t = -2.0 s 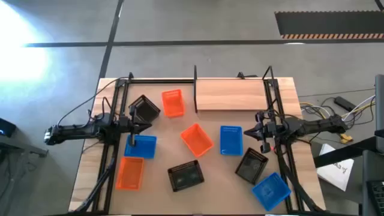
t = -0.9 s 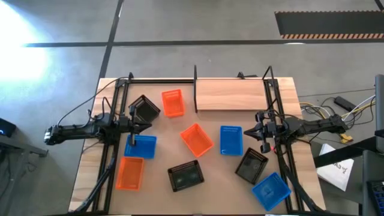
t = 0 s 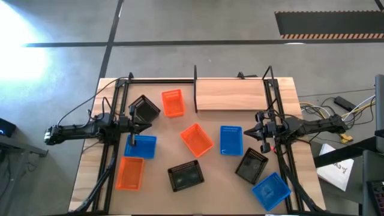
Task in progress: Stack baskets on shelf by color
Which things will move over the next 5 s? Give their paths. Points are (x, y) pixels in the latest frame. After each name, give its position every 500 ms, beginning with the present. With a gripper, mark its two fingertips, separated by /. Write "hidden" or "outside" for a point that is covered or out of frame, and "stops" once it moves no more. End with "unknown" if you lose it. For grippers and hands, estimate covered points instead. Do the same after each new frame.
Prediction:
blue plastic basket: (231, 140) (231, 140) (231, 140) (231, 140) (231, 140) (231, 140) (231, 140) (231, 140) (231, 140) (229, 122) (217, 92)
robot's right gripper: (243, 134)/(243, 134) (243, 134)/(243, 134) (243, 134)/(243, 134) (244, 132)/(244, 132) (247, 127)/(247, 127) (235, 122)/(235, 121) (229, 137)/(230, 131) (227, 155)/(228, 147) (234, 155)/(234, 150) (232, 140)/(232, 140) (218, 102)/(218, 102)

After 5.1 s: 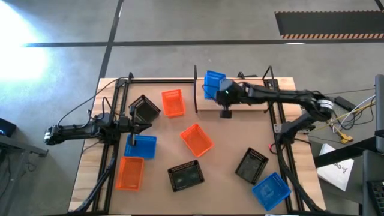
blue plastic basket: (214, 85) (210, 88) (206, 90) (208, 90) (210, 90) stops
orange plastic basket: (197, 140) (197, 140) (197, 140) (197, 140) (197, 140) (197, 140) (197, 140) (197, 139) (198, 139) (199, 138) (209, 119)
robot's right gripper: (216, 99)/(217, 99) (211, 100)/(211, 100) (212, 100)/(212, 96) (214, 100)/(214, 100) (216, 100)/(216, 100) (216, 101)/(216, 97) (219, 121)/(219, 118) (213, 142)/(213, 139) (208, 153)/(206, 147) (204, 150)/(204, 150) (209, 138)/(209, 138)

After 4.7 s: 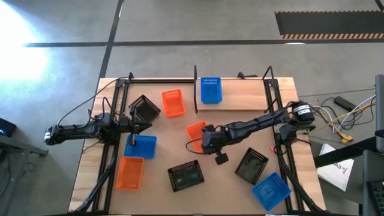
orange plastic basket: (199, 137) (215, 107) (236, 91) (235, 90) stops
black plastic basket: (251, 166) (251, 166) (251, 166) (251, 166) (251, 166) (251, 166) (251, 166) (251, 166) (251, 166) (251, 164) (249, 154)
robot's right gripper: (206, 148)/(206, 148) (220, 120)/(220, 120) (236, 103)/(236, 103) (235, 100)/(235, 100) (234, 100)/(234, 98) (236, 102)/(238, 99) (236, 147)/(236, 146) (241, 175)/(242, 174) (244, 184)/(246, 178) (245, 180)/(247, 175) (246, 173)/(246, 173)

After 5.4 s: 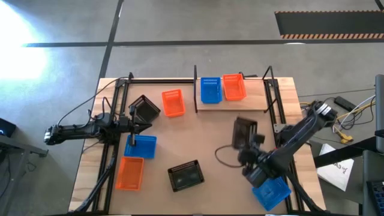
black plastic basket: (244, 134) (251, 89) (254, 79) (255, 83) (255, 85) stops
robot's right gripper: (242, 150)/(242, 150) (250, 100)/(250, 100) (258, 86)/(258, 86) (255, 92)/(255, 92) (257, 96)/(257, 96) (257, 97)/(256, 95) (256, 97)/(256, 95) (256, 98)/(256, 98) (256, 98)/(256, 98) (255, 92)/(255, 88) (238, 96)/(239, 92)

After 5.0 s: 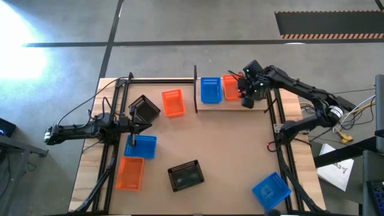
robot's right gripper: (238, 96)/(239, 92) (234, 98)/(234, 97) (231, 101)/(231, 100) (236, 98)/(236, 96) (248, 89)/(250, 86) (251, 94)/(252, 93) (254, 98)/(254, 97) (248, 83)/(249, 83) (235, 87)/(235, 87) (230, 93)/(230, 93) (228, 94)/(228, 94)

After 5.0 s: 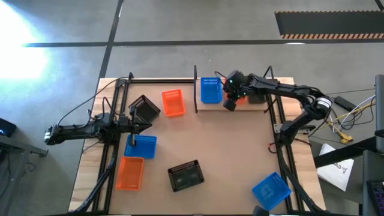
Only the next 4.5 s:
blue plastic basket: (271, 191) (271, 191) (271, 191) (271, 191) (271, 191) (271, 191) (271, 191) (271, 191) (263, 183) (235, 138)
robot's right gripper: (228, 94)/(228, 94) (232, 84)/(232, 83) (226, 110)/(226, 110) (218, 137)/(218, 137) (208, 164)/(208, 163) (230, 194)/(230, 193) (253, 205)/(256, 202) (259, 202)/(265, 197) (258, 197)/(260, 195) (222, 157)/(221, 157)

